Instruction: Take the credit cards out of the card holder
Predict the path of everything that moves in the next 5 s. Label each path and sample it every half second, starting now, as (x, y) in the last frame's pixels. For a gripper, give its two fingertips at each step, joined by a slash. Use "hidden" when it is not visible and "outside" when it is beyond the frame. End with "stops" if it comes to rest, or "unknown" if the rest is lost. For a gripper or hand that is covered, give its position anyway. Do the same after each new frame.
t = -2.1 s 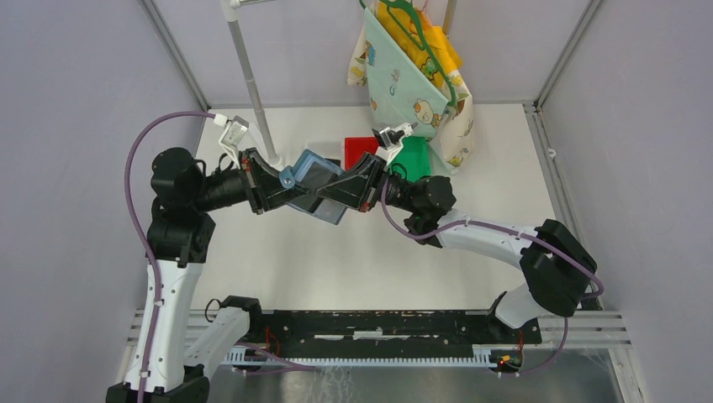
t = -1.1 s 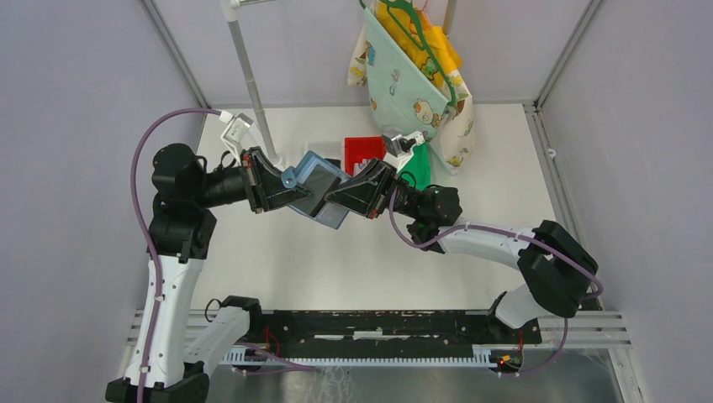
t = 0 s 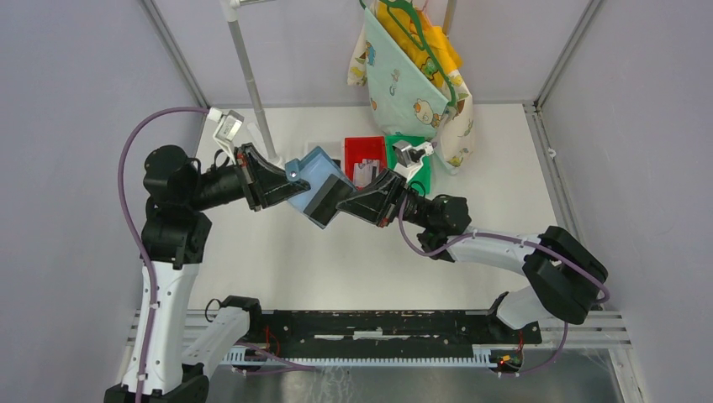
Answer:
blue card holder: (320, 186) (318, 193) (317, 199) (315, 205) (316, 207) (316, 209) (317, 214) (317, 220) (316, 223) (317, 215) (319, 206)
black card: (328, 199) (330, 185) (331, 172) (333, 161) (330, 166) (327, 170) stops
silver card with magnetic stripe: hidden hidden hidden (322, 219) (322, 221) (323, 223) (323, 227) (323, 234) (321, 236) (319, 230) (316, 224)
robot's left gripper: (309, 183)/(309, 183) (298, 172)/(298, 172) (303, 186)/(303, 186) (307, 200)/(307, 200) (308, 203)/(308, 203) (309, 204)/(309, 204) (309, 208)/(309, 208) (309, 216)/(309, 216) (309, 220)/(309, 220) (306, 205)/(312, 232) (310, 213)/(313, 232)
robot's right gripper: (335, 203)/(335, 203) (363, 188)/(363, 188) (349, 156)/(349, 156) (337, 158)/(337, 158) (326, 165)/(326, 165) (323, 160)/(333, 155) (353, 147)/(368, 120) (340, 220)/(335, 184) (320, 222)/(316, 205) (307, 212)/(307, 212) (323, 192)/(323, 192)

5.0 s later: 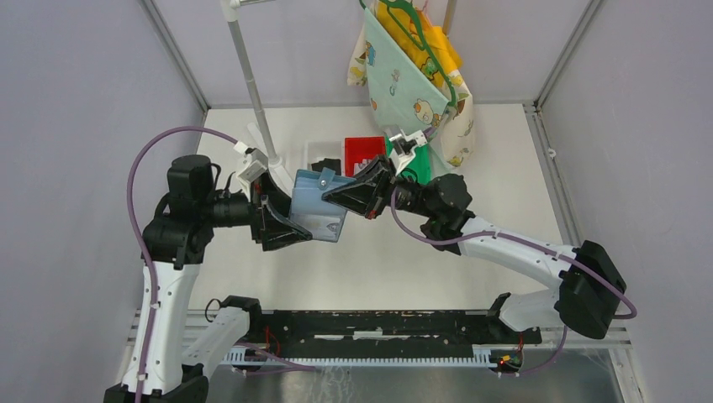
blue card holder: (319, 206) (317, 205) (316, 204) (316, 208) (316, 210) (316, 201) (315, 192) (316, 188) (317, 185) (317, 183) (315, 194)
silver card with magnetic stripe: (316, 224) (313, 223) (311, 222) (309, 223) (306, 222) (300, 211) (295, 201) (296, 195) (296, 190) (296, 186) (295, 194)
robot's left gripper: (309, 212)/(313, 233) (312, 224)/(312, 225) (307, 222)/(307, 223) (304, 227)/(305, 228) (303, 226)/(304, 230) (305, 214)/(312, 230) (307, 188)/(313, 201) (307, 180)/(312, 194) (307, 188)/(310, 197) (307, 188)/(308, 190) (302, 202)/(304, 204)
robot's right gripper: (322, 193)/(322, 193) (322, 197)/(320, 186) (317, 203)/(321, 189) (320, 211)/(325, 180) (321, 198)/(321, 198) (325, 189)/(325, 189) (332, 184)/(332, 184) (338, 180)/(338, 180) (340, 178)/(340, 178) (345, 184)/(343, 176) (341, 172)/(354, 138)

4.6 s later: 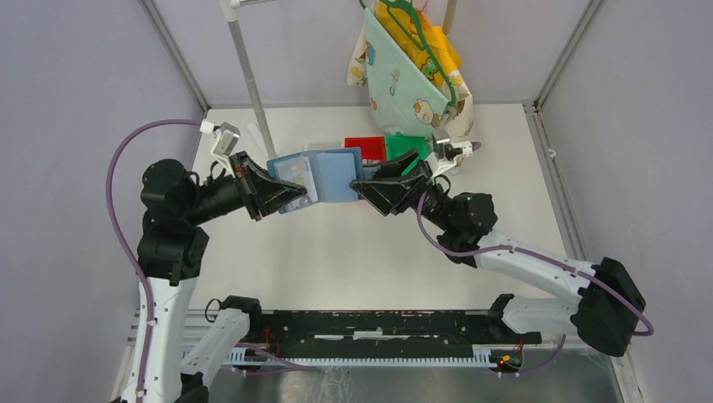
blue card holder: (316, 178) (315, 200) (313, 222) (314, 223) (315, 224) (320, 222) (321, 216) (320, 215) (319, 212) (319, 206) (315, 193)
silver card with magnetic stripe: (294, 183) (295, 199) (295, 215) (297, 216) (299, 217) (303, 213) (303, 208) (303, 210) (303, 208) (303, 202) (300, 191)
robot's left gripper: (305, 184)/(306, 185) (300, 212)/(301, 214) (295, 223)/(296, 225) (296, 220)/(299, 228) (304, 221)/(305, 226) (309, 220)/(310, 223) (309, 214)/(310, 217) (308, 203)/(310, 216) (310, 206)/(311, 212) (311, 210)/(311, 211) (300, 189)/(302, 190)
robot's right gripper: (351, 180)/(351, 167) (335, 184)/(346, 148) (324, 217)/(325, 188) (315, 218)/(315, 217) (320, 224)/(319, 224) (329, 234)/(324, 215) (339, 210)/(337, 176) (326, 209)/(326, 209) (332, 214)/(332, 214) (338, 217)/(335, 209) (353, 177)/(358, 162)

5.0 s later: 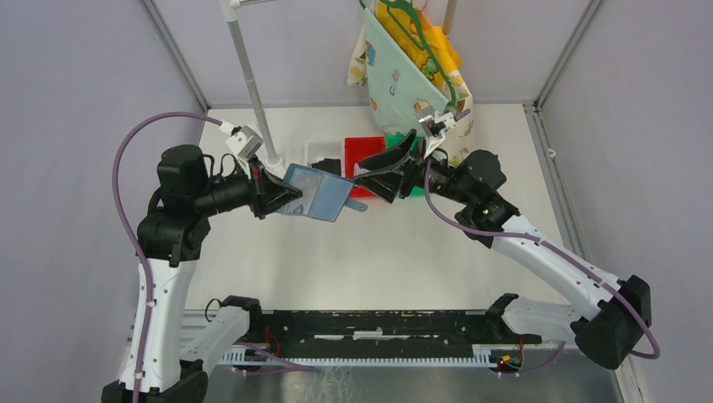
silver card with magnetic stripe: (300, 190) (299, 184) (297, 178) (302, 182) (306, 185) (309, 192) (310, 196) (310, 195) (313, 195) (325, 219) (363, 303)
robot's left gripper: (300, 189)/(301, 190) (297, 176)/(298, 177) (299, 176)/(300, 176) (305, 181)/(306, 182) (308, 183)/(309, 184) (312, 196)/(313, 203) (312, 198)/(312, 199) (311, 197)/(311, 198) (312, 197)/(312, 199) (312, 195)/(312, 196) (311, 191)/(311, 193)
robot's right gripper: (353, 177)/(358, 162) (324, 198)/(326, 185) (318, 200)/(319, 189) (317, 200)/(316, 192) (321, 197)/(318, 193) (320, 199)/(318, 196) (326, 205)/(323, 201) (322, 200)/(322, 200) (327, 199)/(327, 199) (330, 200)/(329, 199) (323, 195)/(323, 195)

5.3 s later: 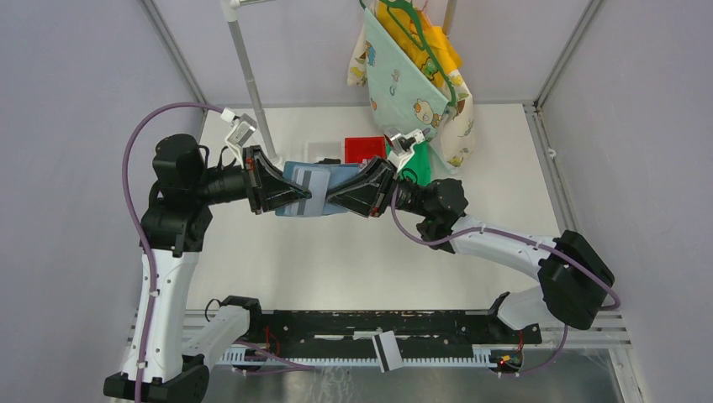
blue card holder: (319, 189) (317, 190) (317, 194) (319, 200) (318, 208) (317, 209) (319, 204) (322, 206) stops
robot's left gripper: (311, 191)/(311, 192) (311, 191)/(311, 193) (312, 197)/(312, 198) (313, 200)/(313, 202) (312, 210)/(312, 211) (310, 211)/(310, 213) (303, 199)/(309, 215) (303, 202)/(308, 216) (304, 210)/(306, 213) (304, 212)/(305, 216) (306, 217)/(307, 223)
robot's right gripper: (327, 196)/(326, 192) (322, 195)/(322, 195) (341, 192)/(341, 183) (345, 198)/(346, 165) (340, 200)/(339, 166) (331, 206)/(330, 203) stops

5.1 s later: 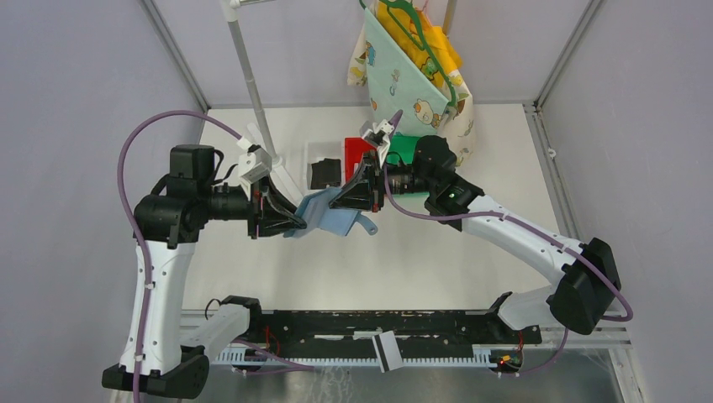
blue card holder: (325, 210) (326, 208) (319, 205) (305, 202) (297, 199) (302, 199) (309, 201) (312, 205) (315, 210) (319, 215) (317, 221)
robot's left gripper: (307, 217)/(307, 223) (306, 209)/(308, 220) (302, 197)/(311, 217) (295, 195)/(310, 225) (288, 193)/(307, 221) (285, 190)/(292, 199) (289, 192)/(290, 193) (302, 201)/(302, 201) (302, 214)/(302, 214) (306, 217)/(306, 217) (304, 224)/(304, 224)
robot's right gripper: (331, 200)/(331, 200) (331, 197)/(331, 197) (329, 197)/(329, 197) (310, 188)/(310, 188) (302, 188)/(302, 188) (303, 190)/(303, 190) (319, 197)/(319, 197) (320, 203)/(320, 202) (348, 187)/(351, 159) (324, 208)/(320, 178) (310, 221)/(309, 216)

